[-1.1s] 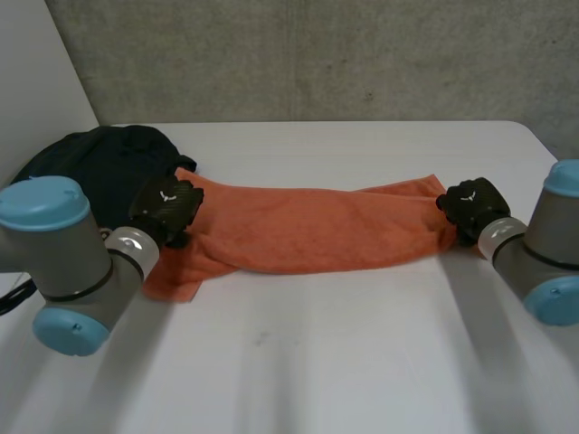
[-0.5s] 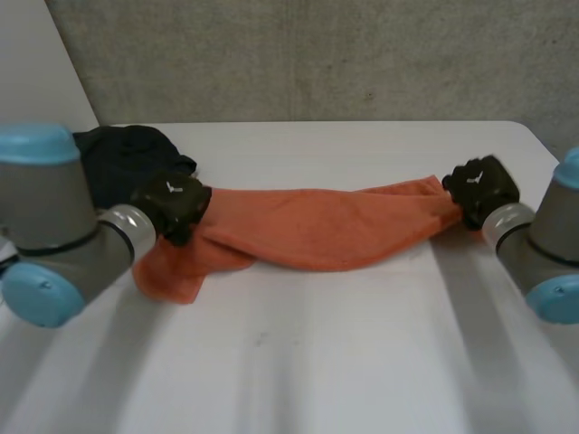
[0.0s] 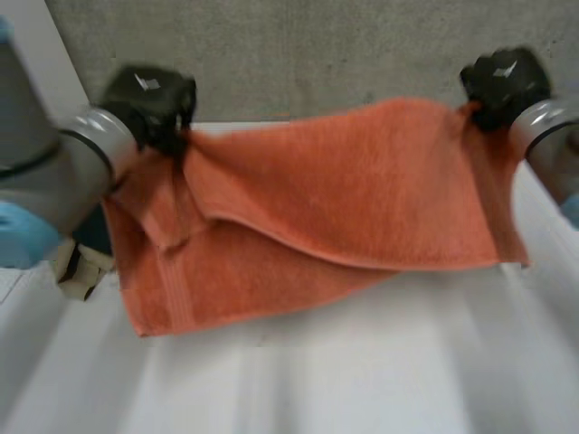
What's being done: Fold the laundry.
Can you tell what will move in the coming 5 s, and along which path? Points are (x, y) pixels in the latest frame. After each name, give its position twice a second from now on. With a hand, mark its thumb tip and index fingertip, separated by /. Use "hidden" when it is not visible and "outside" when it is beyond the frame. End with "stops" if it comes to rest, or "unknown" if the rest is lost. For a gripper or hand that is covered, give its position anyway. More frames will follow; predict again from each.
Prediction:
orange towel: (312, 212) (333, 257) (333, 257) (331, 255) (349, 234) (367, 213) (385, 192) (376, 195) (368, 198) (348, 176) (339, 118)
left robot hand: (179, 152)/(188, 129) (205, 203)/(226, 134) (189, 238)/(225, 157) (189, 250)/(223, 171) (206, 257)/(235, 192) (223, 264)/(247, 212) (240, 271)/(259, 233) (217, 202)/(232, 144) (194, 132)/(206, 55) (267, 229)/(295, 159) (216, 46)/(230, 27)
right robot hand: (481, 125)/(470, 104) (461, 151)/(462, 75) (489, 292)/(457, 241) (496, 249)/(483, 231) outside outside outside outside outside outside outside

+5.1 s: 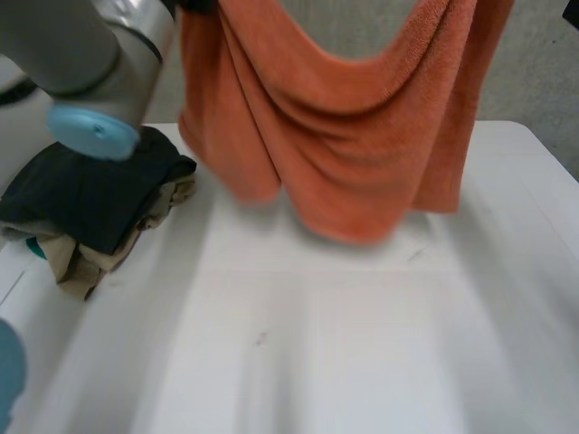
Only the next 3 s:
orange towel: (337, 107) (312, 181) (297, 209) (296, 210) (302, 157) (309, 92) (315, 27)
left robot hand: (206, 9)/(217, 0) (212, 249)/(219, 226) (165, 233)/(181, 204) (181, 244)/(199, 221) outside outside outside
right robot hand: outside (446, 207)/(438, 192) (453, 233)/(444, 217) (460, 239)/(452, 223) outside outside outside

